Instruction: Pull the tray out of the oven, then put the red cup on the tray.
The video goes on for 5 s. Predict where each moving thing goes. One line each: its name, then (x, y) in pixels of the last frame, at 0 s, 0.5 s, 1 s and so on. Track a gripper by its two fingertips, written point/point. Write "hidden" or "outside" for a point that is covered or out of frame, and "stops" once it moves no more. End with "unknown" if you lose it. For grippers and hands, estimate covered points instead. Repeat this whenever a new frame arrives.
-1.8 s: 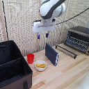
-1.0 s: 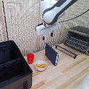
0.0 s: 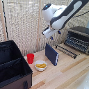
gripper: (59, 34)/(53, 38) (64, 32)/(58, 38) (68, 32)/(63, 38) (69, 33)/(65, 39) (71, 33)/(67, 40) (73, 33)/(69, 39) (73, 33)/(70, 39) (76, 36)/(73, 42) (78, 39)/(75, 45) (80, 40)/(76, 46) (79, 40)/(78, 43)

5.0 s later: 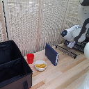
dark metal oven tray: (82, 39) (82, 39) (79, 40) (78, 41) (77, 41) stops
gripper: (79, 40)/(78, 43) (77, 41)/(77, 42) (73, 43)/(73, 43) (71, 43)/(70, 45) (71, 42)/(69, 47) (72, 36)/(68, 42) (71, 34)/(67, 40) (68, 35)/(62, 40) (67, 32)/(61, 37) (67, 31)/(59, 35) (64, 32)/(56, 35)

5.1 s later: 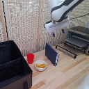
gripper: (63, 33)/(55, 35) (55, 35)/(47, 36) (47, 38)/(38, 39) (40, 43)/(32, 44) (37, 47)/(29, 48) (37, 50)/(29, 51) (37, 52)/(29, 54) (38, 56)/(31, 58) (39, 58)/(32, 60) (36, 58)/(33, 59) (34, 58)/(33, 58)

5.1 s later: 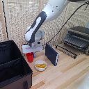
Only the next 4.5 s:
red cup: (30, 57) (30, 48) (31, 39) (36, 31) (43, 26) (50, 25) (57, 25) (65, 28) (69, 32) (71, 36)
gripper: (34, 57)/(33, 57) (34, 49)/(34, 49) (35, 39)/(34, 39) (39, 32)/(39, 32) (47, 27)/(46, 27) (53, 26)/(53, 26) (61, 27)/(61, 27) (69, 29)/(68, 29) (74, 34)/(74, 34) (76, 38)/(76, 38)

